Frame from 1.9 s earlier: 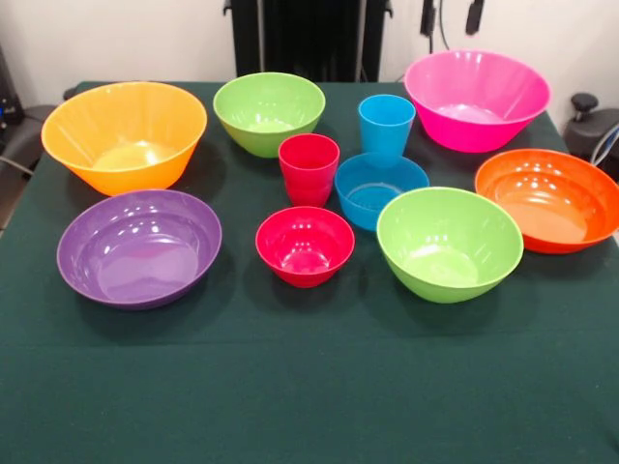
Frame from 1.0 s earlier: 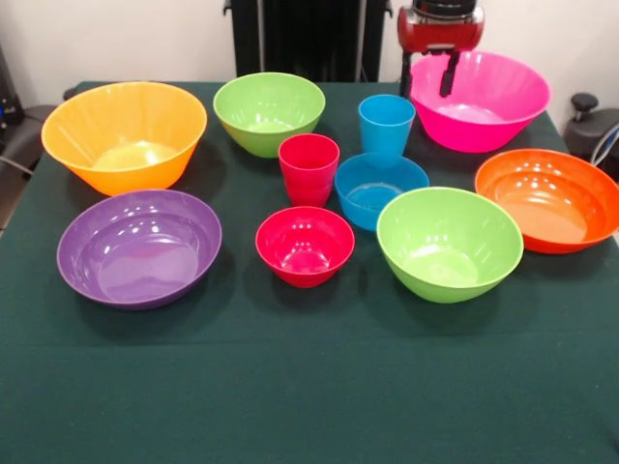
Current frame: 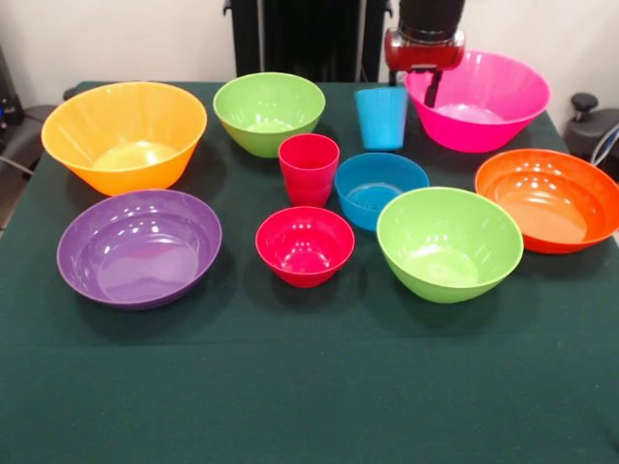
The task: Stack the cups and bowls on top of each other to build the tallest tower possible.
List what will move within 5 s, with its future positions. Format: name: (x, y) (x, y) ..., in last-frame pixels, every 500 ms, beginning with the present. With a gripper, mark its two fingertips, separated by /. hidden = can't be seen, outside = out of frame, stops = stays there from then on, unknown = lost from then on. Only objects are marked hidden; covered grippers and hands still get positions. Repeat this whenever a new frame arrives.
large pink bowl: (477, 100) (464, 95) (459, 93) (454, 95) (456, 101) (465, 106) (464, 110) (467, 107) (462, 109) stops
blue cup: (381, 117) (369, 114) (367, 117) (372, 125) (372, 136) stops
robot gripper: (391, 104)/(428, 106) (378, 113)/(414, 114) (377, 110)/(415, 111) (384, 113)/(424, 113) (402, 127)/(444, 119) (420, 138)/(462, 123) (414, 138)/(457, 126) (416, 112)/(458, 106) (434, 99)/(478, 98) (461, 115)/(506, 115) (459, 135)/(503, 137)

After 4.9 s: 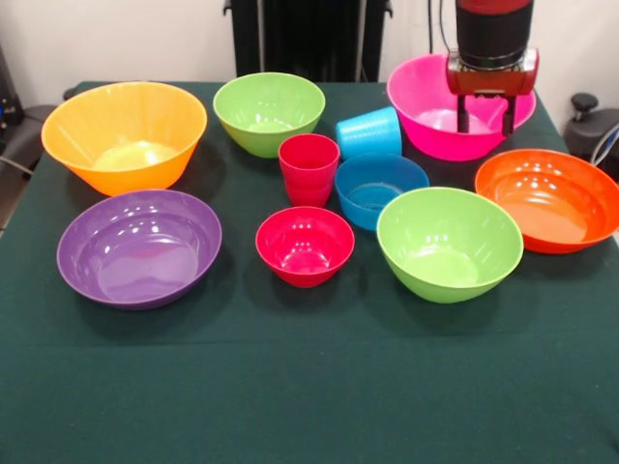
large pink bowl: (460, 105) (447, 113) (435, 116) (430, 116) (430, 116) (431, 115) (442, 114) (455, 109) (458, 108) (462, 108) (475, 106)
blue cup: (370, 135) (355, 139) (345, 142) stops
robot gripper: (463, 133)/(507, 135) (443, 140)/(487, 144) (427, 140)/(472, 146) (429, 138)/(473, 146) (444, 139)/(484, 151) (460, 141)/(498, 156) (480, 136)/(516, 151) (498, 128)/(522, 146) (501, 123)/(518, 141) (506, 124)/(522, 143) (518, 121)/(534, 141)

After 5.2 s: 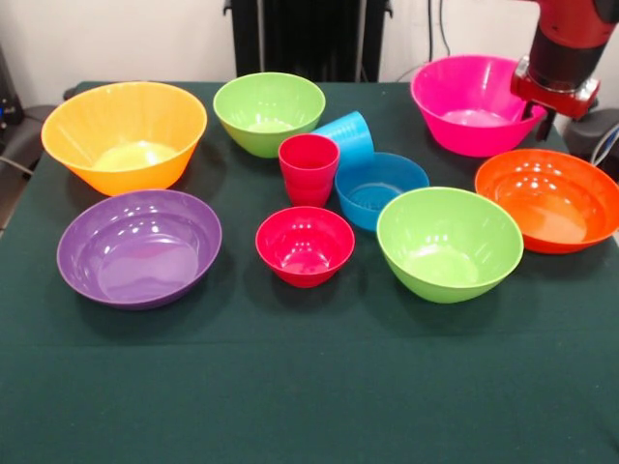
large pink bowl: (482, 104) (493, 95) (496, 85) (494, 83) (494, 83) (494, 72) (493, 69) (492, 70) (492, 79) (499, 103) (500, 108)
shallow dark orange bowl: (548, 201) (548, 201) (548, 201) (548, 201) (548, 201) (548, 201) (548, 201) (548, 201) (549, 203) (555, 210) (558, 213)
robot gripper: (524, 120)/(541, 140) (534, 112)/(550, 132) (533, 103)/(546, 127) (528, 103)/(542, 128) (528, 102)/(540, 128) (505, 112)/(537, 138) (503, 112)/(535, 138) (502, 113)/(533, 140) (498, 117)/(529, 147) (498, 129)/(534, 155) (516, 128)/(555, 144)

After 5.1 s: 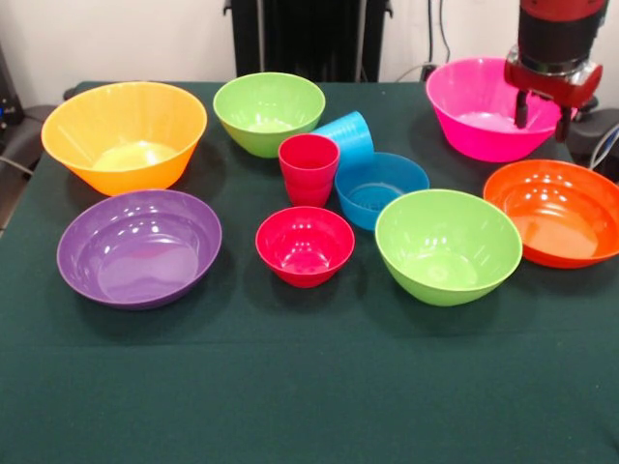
robot gripper: (520, 127)/(560, 141) (521, 89)/(560, 103) (476, 40)/(513, 57) (433, 34)/(470, 54) (392, 44)/(429, 66) (369, 58)/(405, 80) (363, 92)/(400, 115) (354, 109)/(389, 129) (341, 107)/(373, 128) (329, 107)/(360, 128) (323, 107)/(357, 129)

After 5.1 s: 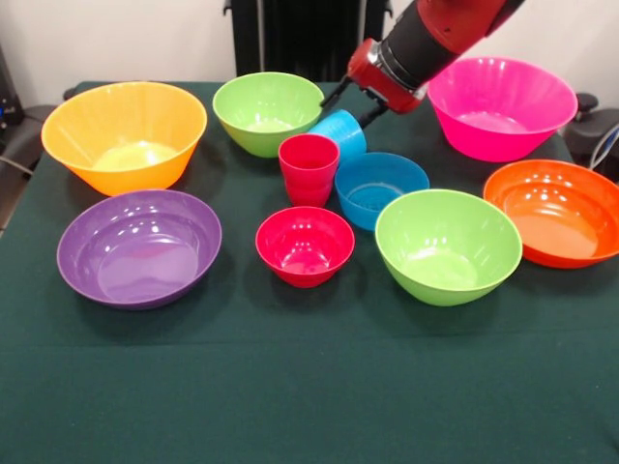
blue cup: (335, 141) (333, 142) (330, 142) (324, 145) (320, 147) (316, 153) (308, 163) (310, 167) (321, 169) (343, 172) (346, 179)
red cup: (309, 169) (308, 170) (307, 171) (305, 176) (302, 182) (292, 183) (250, 204) (232, 211) stops
small blue bowl: (381, 190) (381, 190) (381, 190) (383, 192) (385, 193) (386, 194) (388, 194) (392, 194) (404, 193) (421, 192) (426, 193)
green bowl: (448, 246) (448, 246) (448, 246) (449, 248) (451, 249) (451, 250) (453, 251) (454, 252) (457, 254) stops
robot gripper: (322, 106)/(357, 129) (315, 105)/(351, 125) (308, 104)/(346, 123) (302, 127)/(342, 143) (293, 144)/(335, 157) (283, 149)/(322, 156) (279, 156)/(307, 152) (281, 163)/(307, 157) (290, 167)/(313, 164) (308, 172)/(326, 173) (309, 182)/(324, 186)

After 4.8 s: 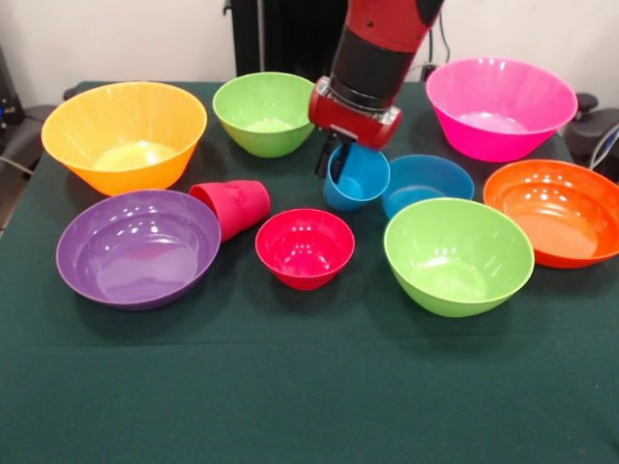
blue cup: (356, 176) (318, 180) (227, 165) (237, 146) (295, 135) (339, 144) (339, 198) (308, 248) (282, 299) (299, 331) (301, 337)
red cup: (229, 209) (222, 206) (187, 190) stops
robot gripper: (319, 177)/(334, 181) (281, 184)/(296, 188) (194, 170)/(211, 175) (199, 158)/(221, 160) (253, 154)/(277, 153) (296, 166)/(318, 161) (290, 220)/(313, 212) (258, 269)/(279, 261) (234, 319)/(256, 312) (257, 350)/(277, 343) (262, 356)/(280, 350)

